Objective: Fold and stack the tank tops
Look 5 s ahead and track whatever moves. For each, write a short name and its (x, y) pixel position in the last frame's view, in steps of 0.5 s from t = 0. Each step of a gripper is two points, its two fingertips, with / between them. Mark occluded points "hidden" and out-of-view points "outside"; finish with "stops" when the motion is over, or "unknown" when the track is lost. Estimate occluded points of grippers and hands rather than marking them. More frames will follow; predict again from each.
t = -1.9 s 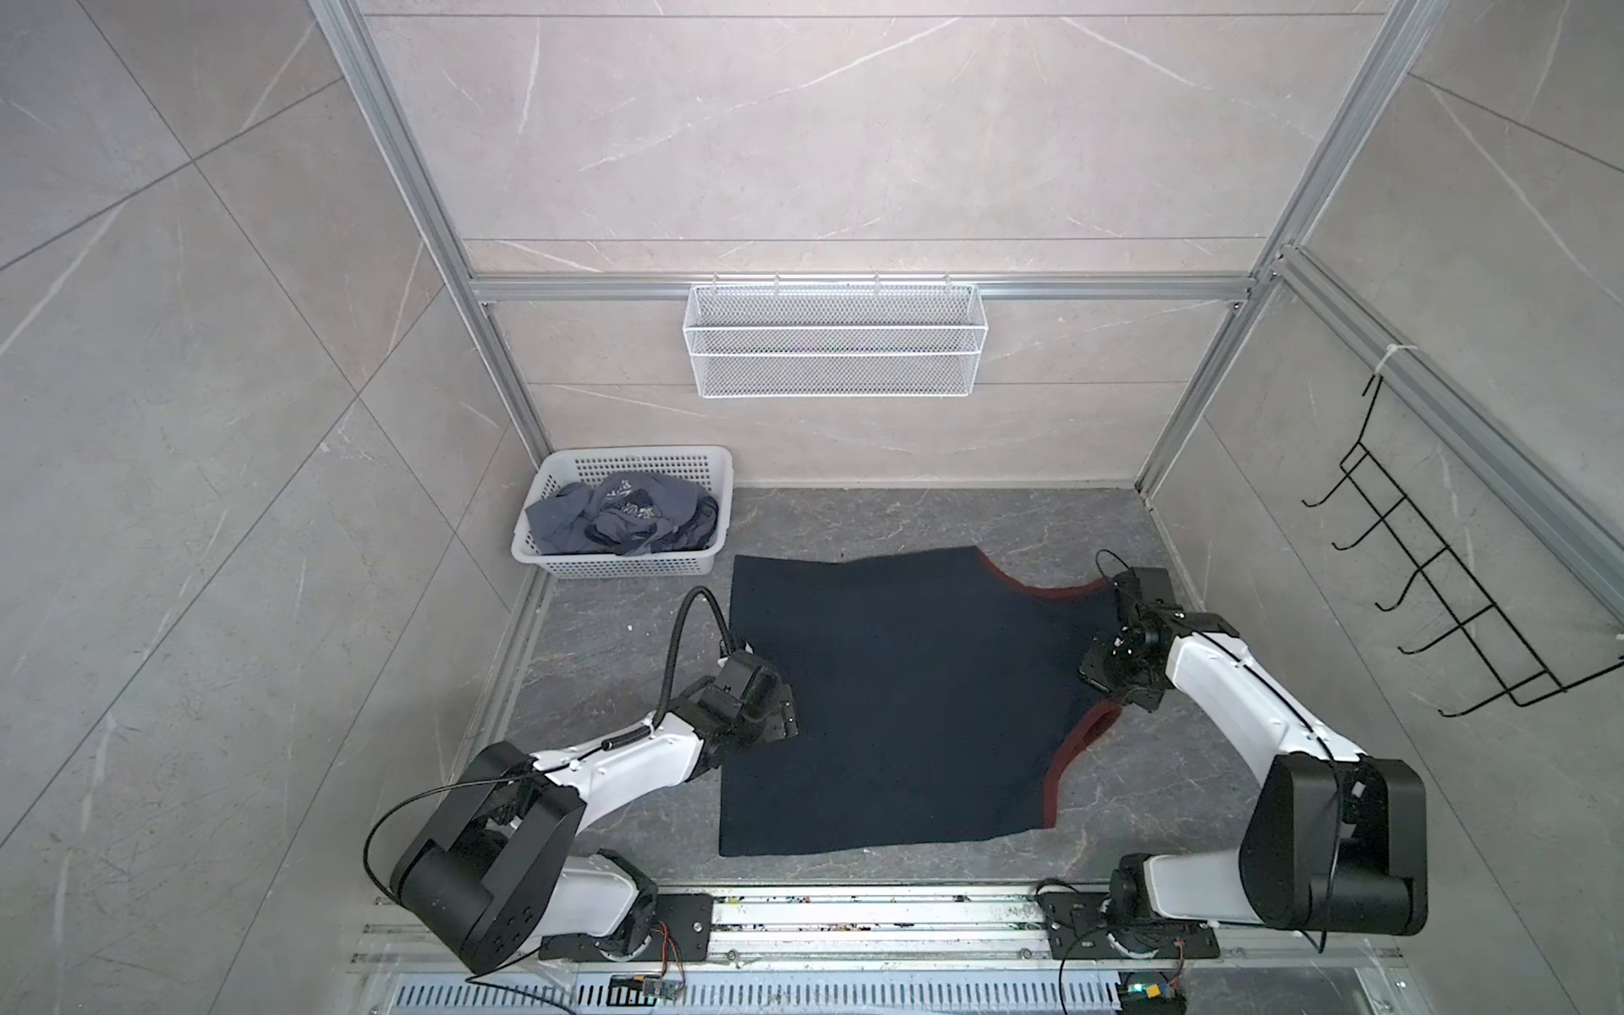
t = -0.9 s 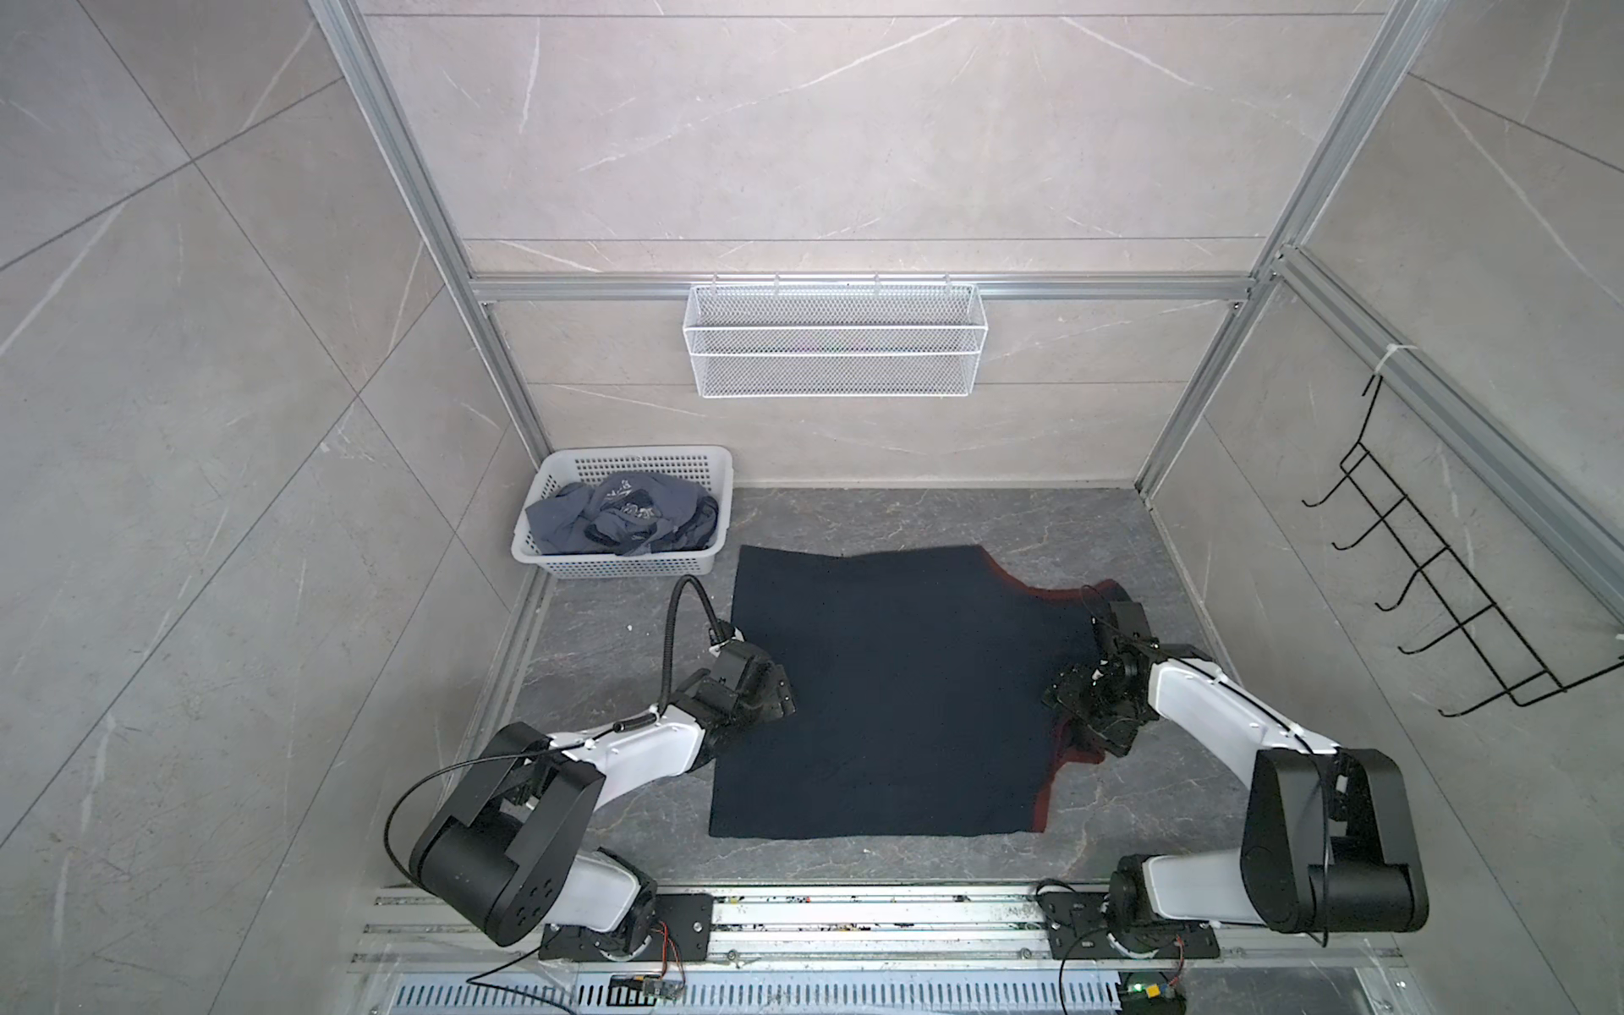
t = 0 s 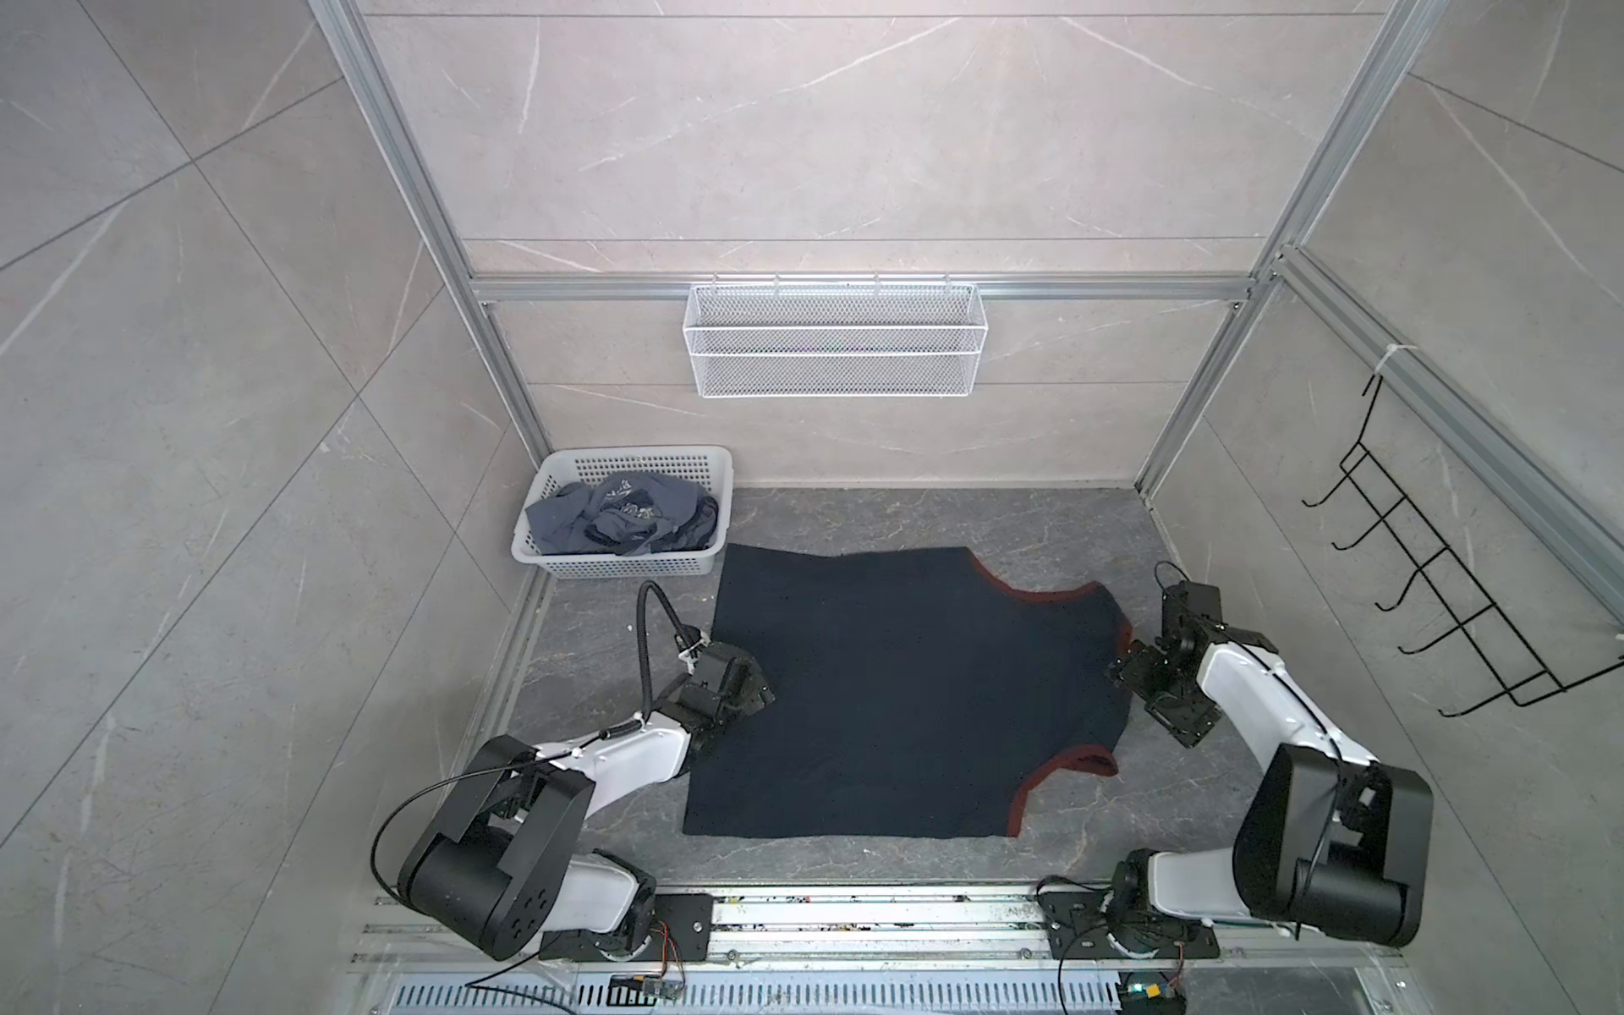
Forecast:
left gripper: (759, 672)/(769, 700) (754, 675)/(764, 703) (754, 675)/(764, 703) (754, 675)/(764, 703) (754, 675)/(764, 703) (754, 675)/(764, 703) (770, 712)/(779, 745) (782, 741)/(789, 778) (769, 727)/(776, 763) (782, 708)/(790, 748) (770, 725)/(777, 763)
right gripper: (1111, 670)/(1127, 690) (1099, 733)/(1116, 756) (1073, 728)/(1084, 743) (1102, 713)/(1110, 727) (1117, 708)/(1128, 726) (1114, 718)/(1132, 742) (1095, 715)/(1114, 743) (1077, 710)/(1098, 740) (1072, 693)/(1092, 720) (1027, 693)/(1050, 721) (1004, 718)/(1028, 742)

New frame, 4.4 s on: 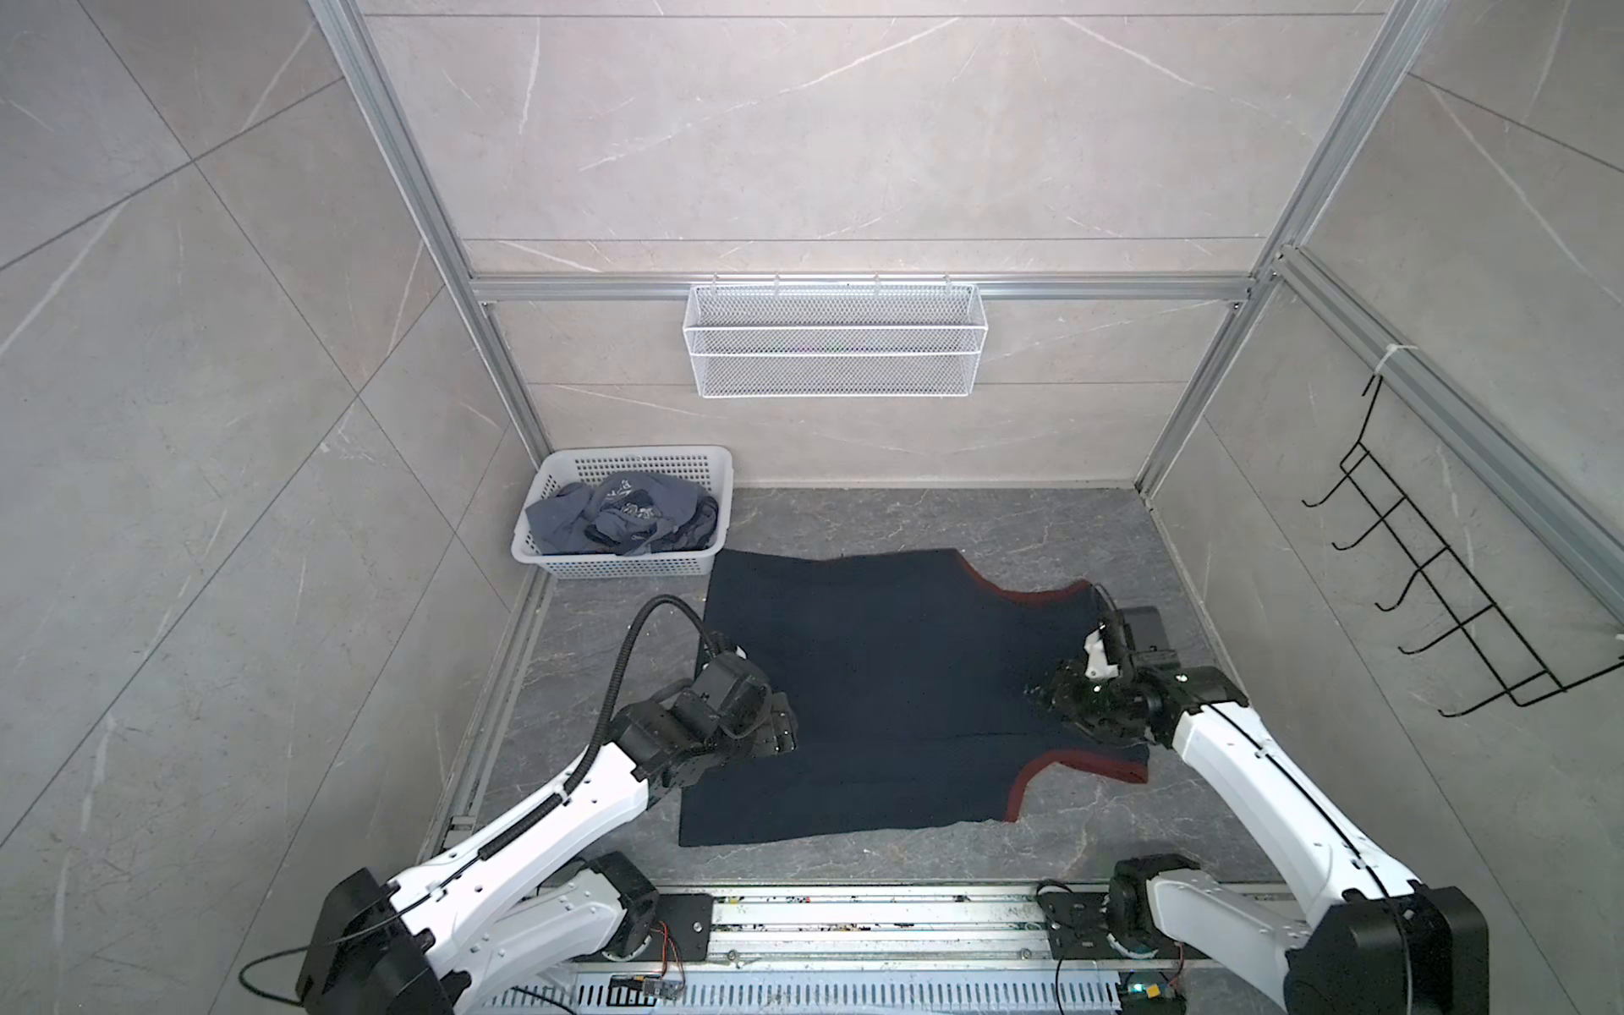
left gripper: (784, 705)/(792, 746) (772, 723)/(779, 761) (760, 741)/(766, 776) (758, 750)/(764, 784) (760, 757)/(767, 793) (737, 785)/(742, 823) (775, 622)/(791, 653) (784, 546)/(812, 546) (782, 556)/(801, 558) stops
right gripper: (1030, 690)/(1053, 718) (1007, 714)/(1031, 739) (984, 738)/(1008, 761) (954, 768)/(979, 788) (933, 795)/(953, 818) (943, 801)/(952, 837) (964, 672)/(982, 690) (959, 556)/(977, 571) (944, 543)/(962, 558) (947, 550)/(962, 560) (966, 563)/(973, 568)

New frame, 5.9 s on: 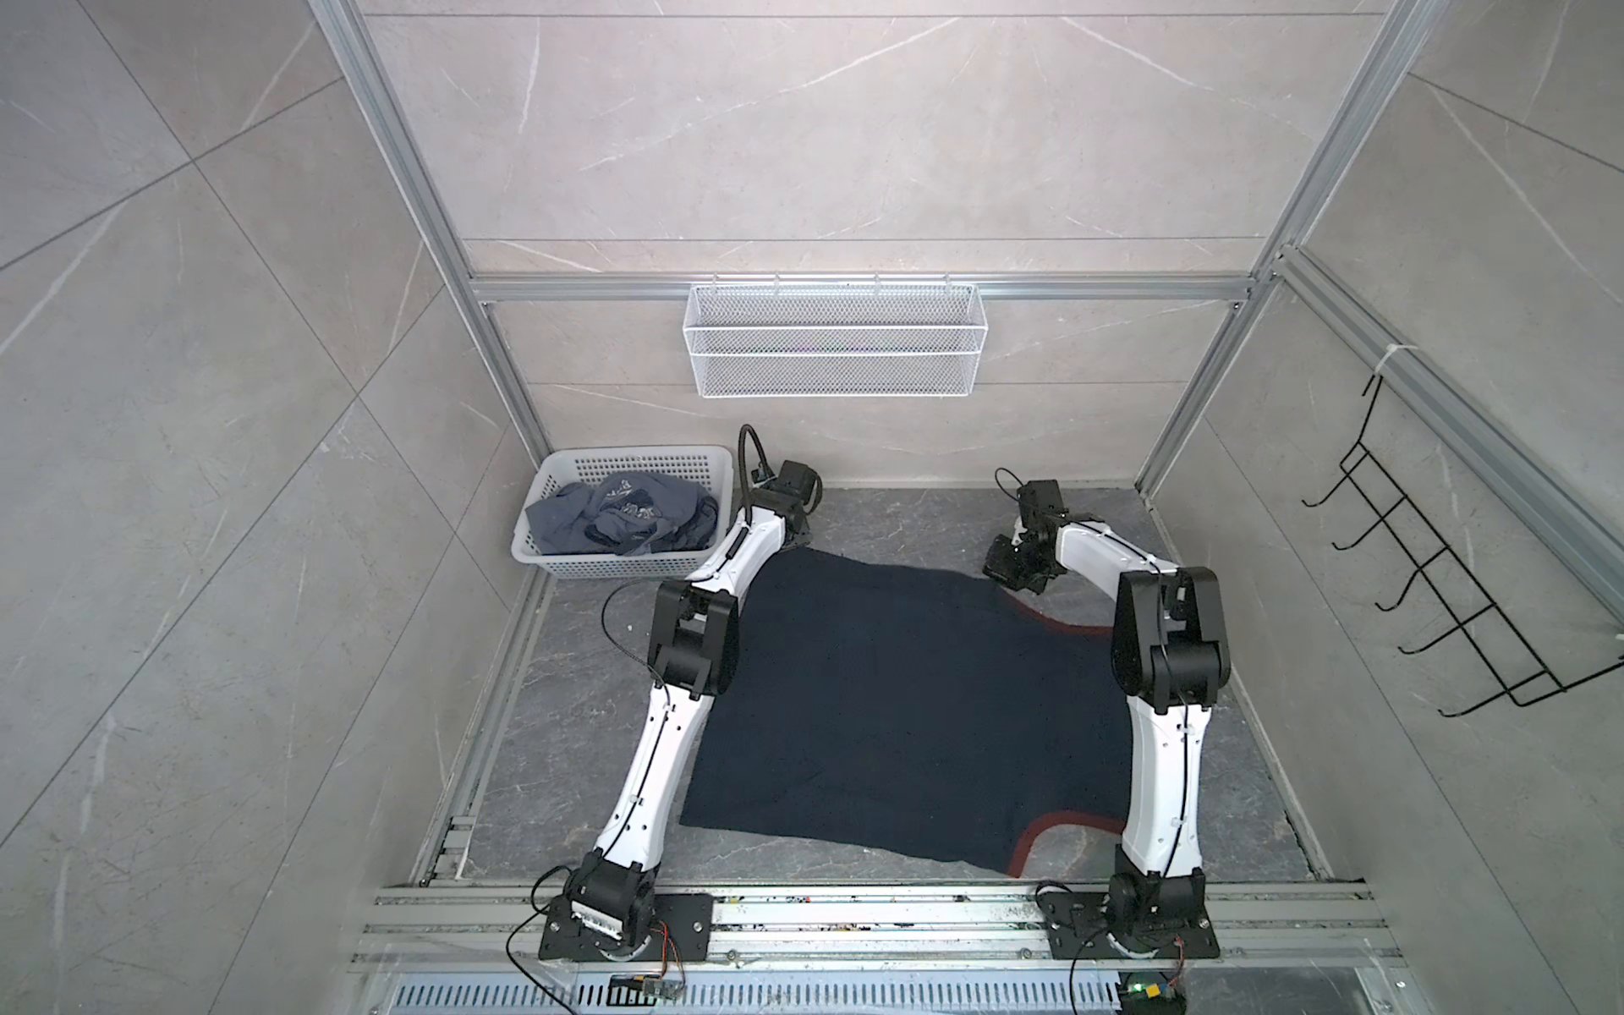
left gripper: (794, 546)/(802, 546) (788, 541)/(796, 541) (762, 545)/(770, 545) (752, 546)/(760, 546) (745, 563)/(751, 564) (737, 585)/(742, 587) (731, 622)/(736, 624) (738, 658)/(745, 660) (760, 634)/(778, 638) (773, 628)/(796, 633) (770, 633)/(792, 638)
right gripper: (987, 571)/(995, 576) (983, 565)/(991, 570) (964, 545)/(971, 550) (949, 545)/(957, 550) (955, 564)/(961, 569) (965, 587)/(971, 592) (977, 623)/(983, 628) (987, 650)/(994, 656) (1025, 599)/(1044, 610) (1053, 579)/(1071, 591) (1089, 605)/(1099, 614)

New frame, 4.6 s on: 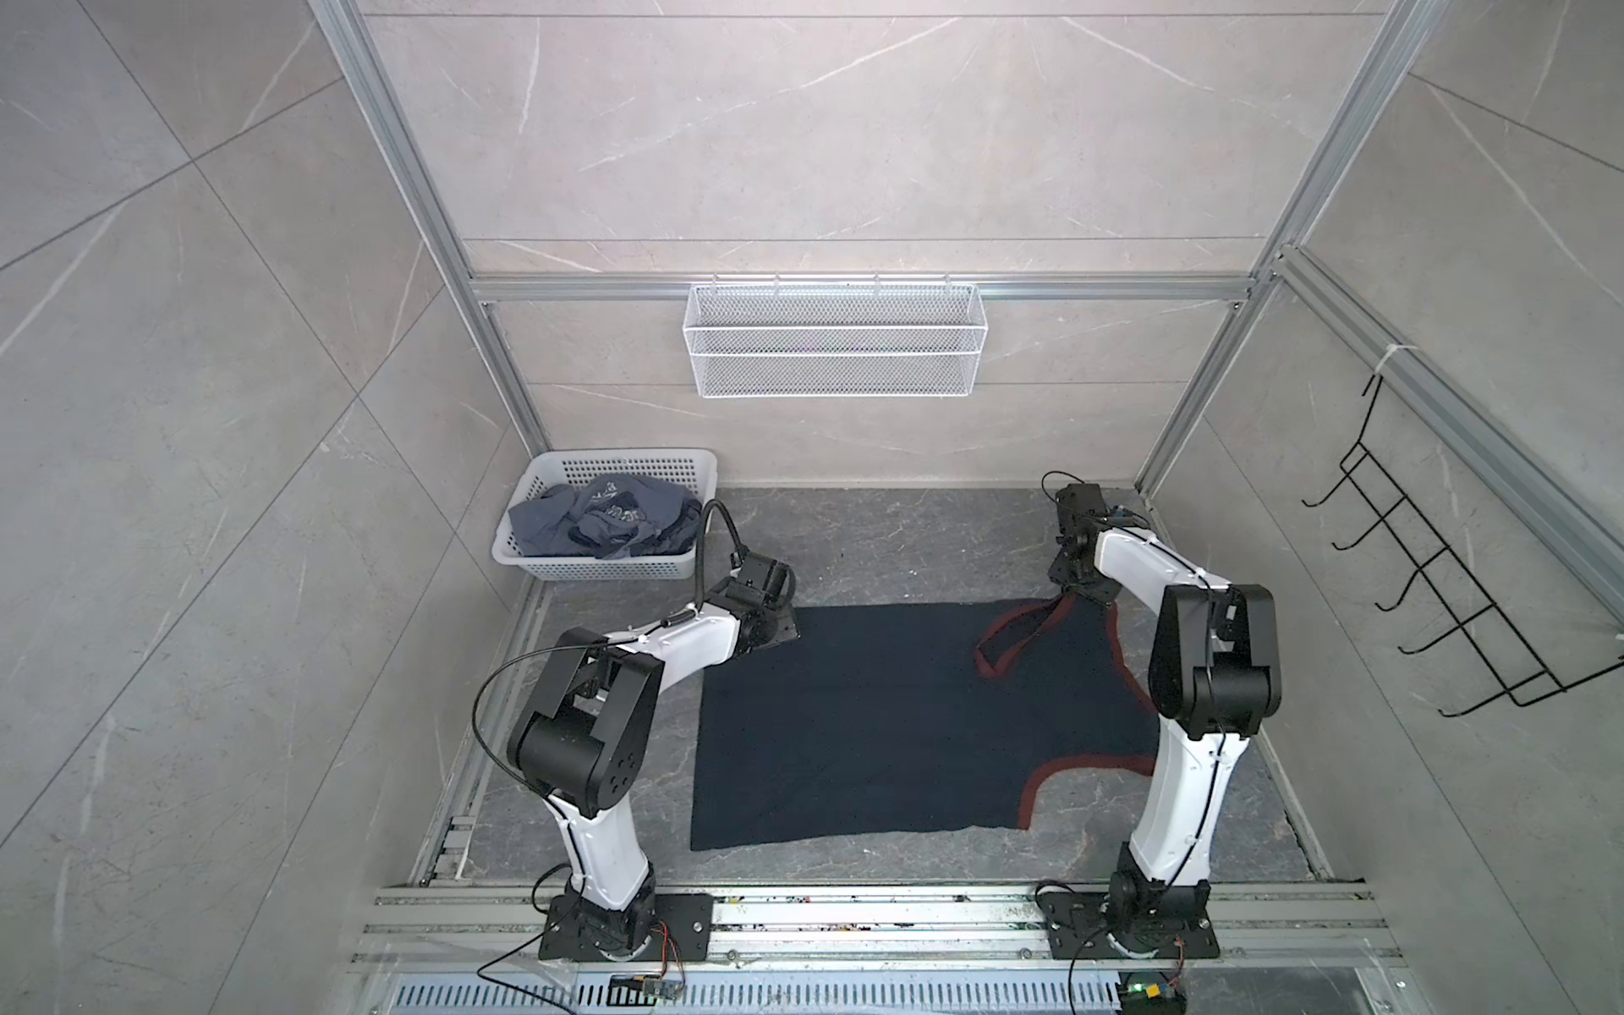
navy tank top with red trim: (913, 716) (913, 716) (913, 716) (913, 716) (913, 716) (913, 716) (913, 716) (913, 714) (913, 708) (914, 698) (916, 665)
left gripper: (774, 629)/(797, 634) (770, 633)/(791, 638) (767, 636)/(787, 641) (764, 639)/(785, 644) (761, 639)/(782, 647) (755, 642)/(775, 649) (750, 646)/(770, 654) (751, 645)/(771, 654) (773, 648)/(795, 653) (792, 644)/(815, 646) (795, 605)/(816, 612)
right gripper: (1056, 579)/(1073, 591) (1094, 609)/(1103, 617) (1109, 604)/(1117, 611) (1108, 603)/(1115, 610) (1109, 596)/(1116, 604) (1086, 590)/(1095, 606) (1097, 589)/(1109, 611) (1081, 588)/(1097, 609) (1028, 607)/(1045, 624) (982, 620)/(1000, 633) (983, 596)/(1001, 610)

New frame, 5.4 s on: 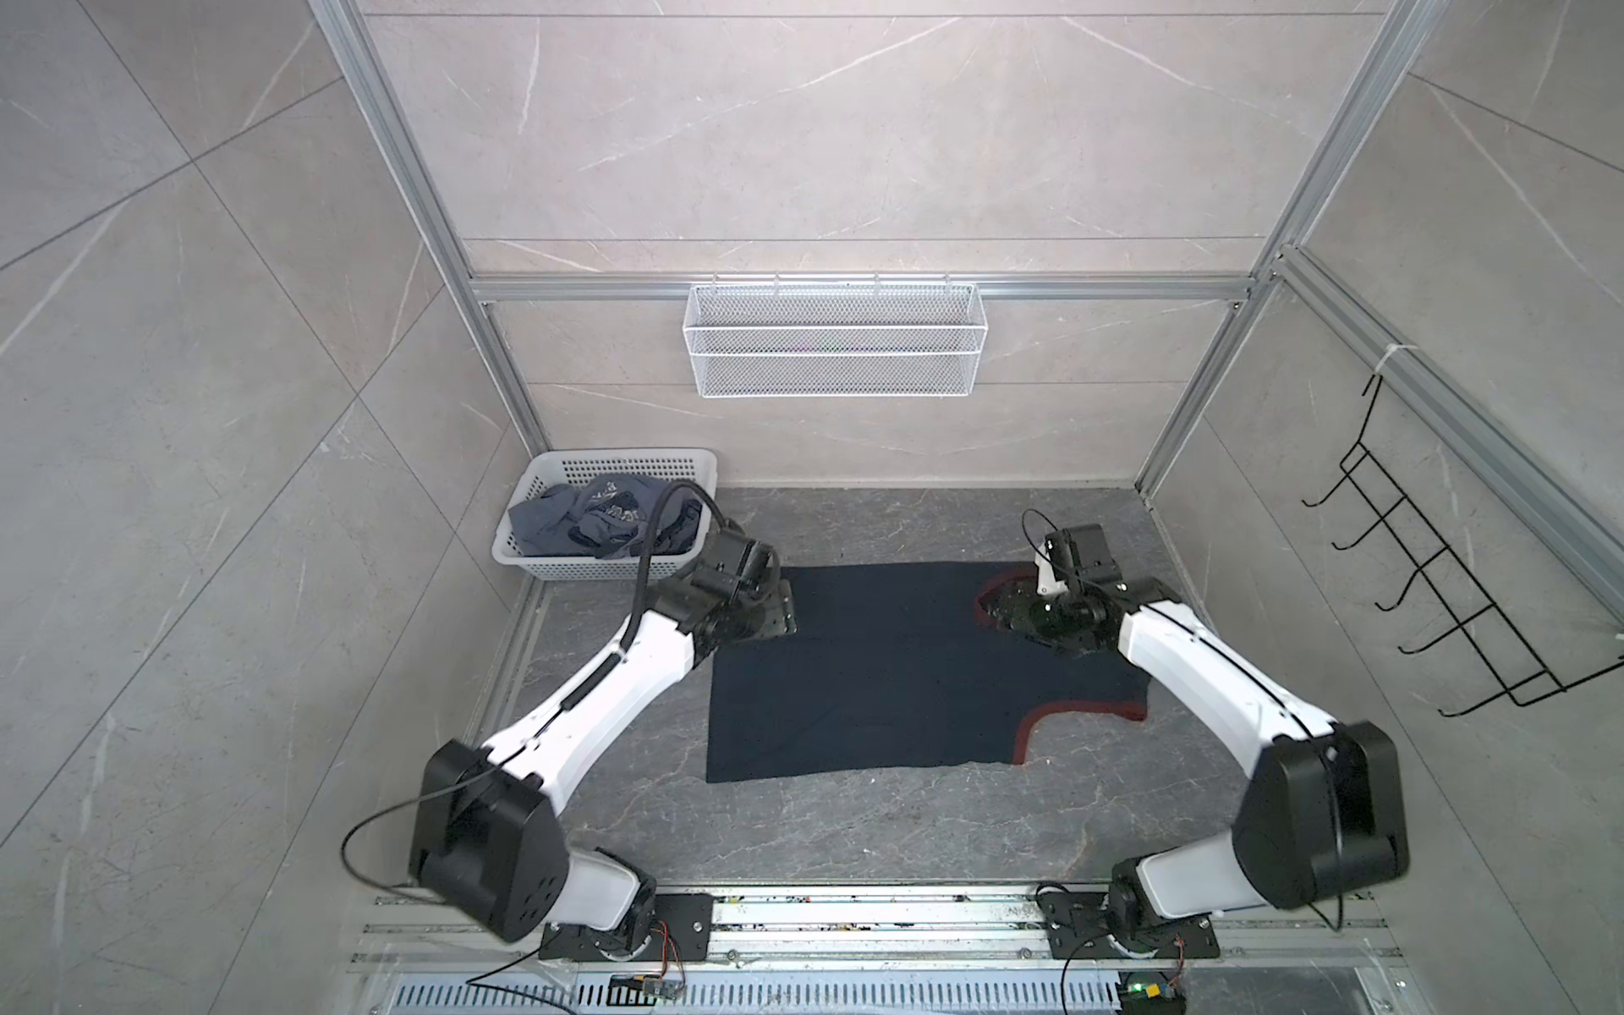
navy tank top with red trim: (916, 665) (916, 665) (916, 665) (916, 665) (916, 665) (919, 660) (923, 642) (926, 626) stops
left gripper: (782, 594)/(794, 629) (733, 717)/(749, 745) (716, 765)/(734, 789) (722, 767)/(735, 783) (728, 771)/(733, 776) (733, 746)/(738, 751) (742, 666)/(747, 671) (749, 596)/(754, 601) (749, 581)/(764, 591) (784, 586)/(807, 599) (794, 596)/(812, 609)
right gripper: (992, 609)/(1012, 629) (1008, 718)/(1029, 736) (1007, 760)/(1028, 776) (1007, 758)/(1023, 770) (1015, 756)/(1023, 764) (1018, 738)/(1025, 746) (997, 659)/(1005, 666) (979, 594)/(987, 599) (972, 579)/(990, 594) (1058, 634)/(1084, 655) (1084, 693)/(1114, 710)

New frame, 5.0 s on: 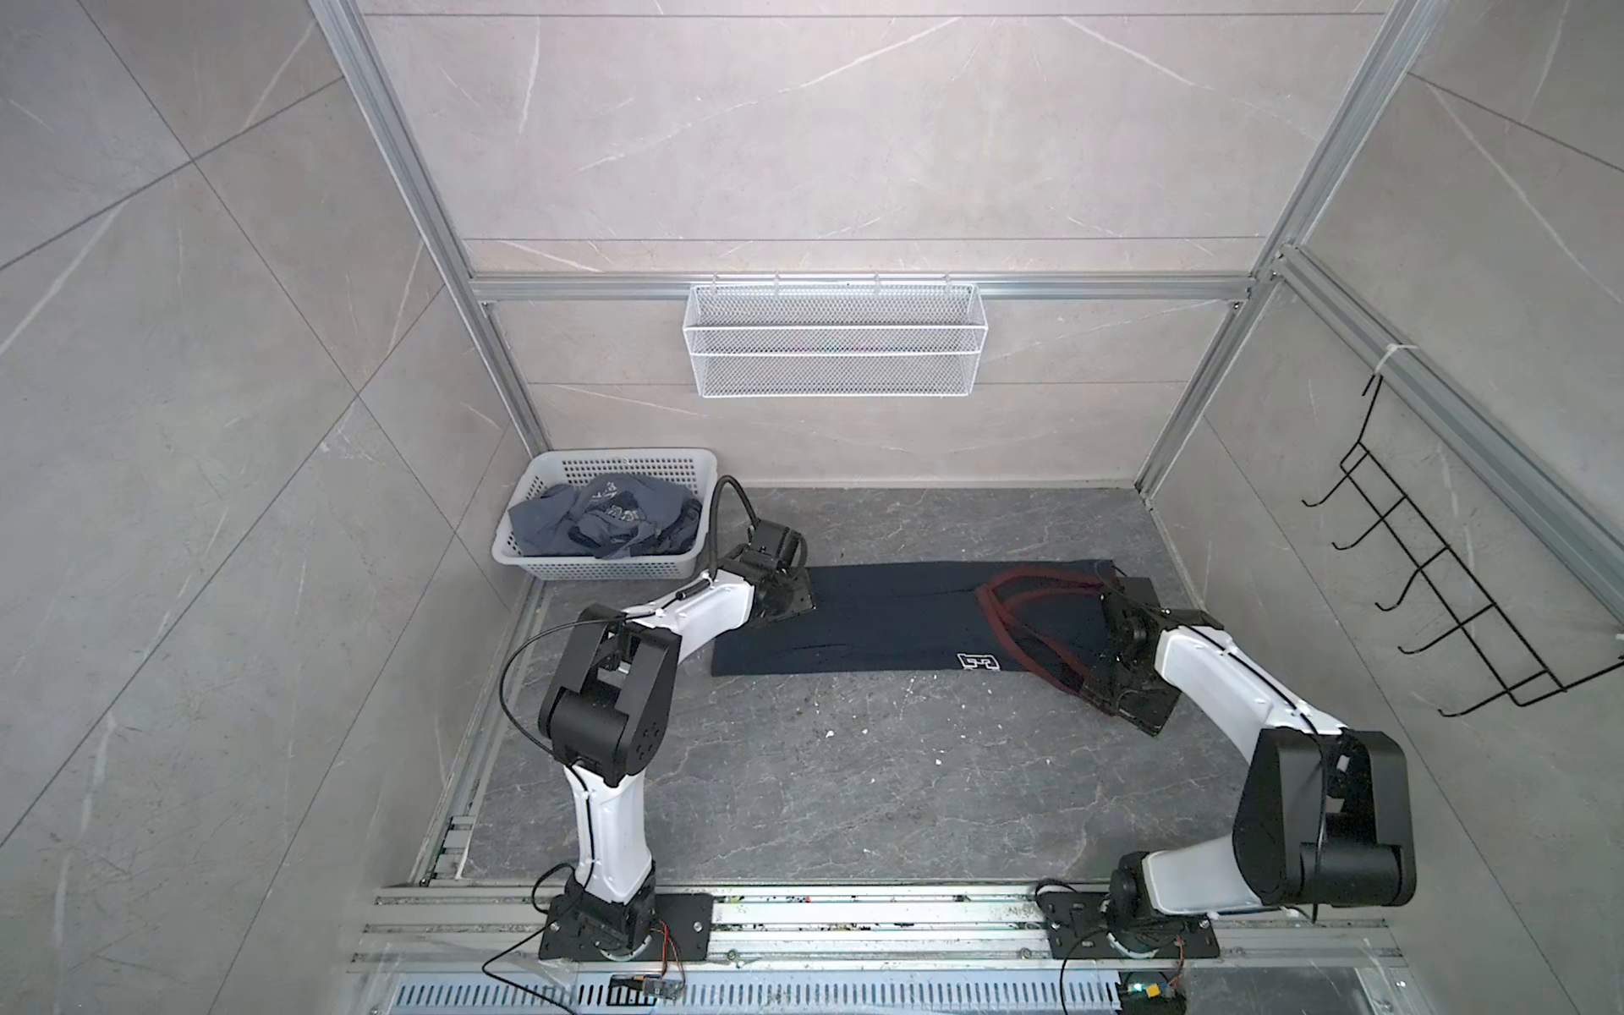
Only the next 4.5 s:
left gripper: (794, 596)/(812, 609) (780, 601)/(801, 611) (774, 601)/(794, 610) (771, 601)/(792, 609) (769, 601)/(789, 609) (766, 595)/(784, 604) (766, 585)/(782, 597) stops
right gripper: (1084, 693)/(1114, 710) (1088, 691)/(1109, 705) (1108, 681)/(1122, 689) (1112, 646)/(1122, 651) (1101, 604)/(1111, 609) (1111, 613)/(1123, 623) (1109, 620)/(1125, 636) (1100, 616)/(1120, 637) (1103, 602)/(1123, 626) (1046, 592)/(1063, 617)

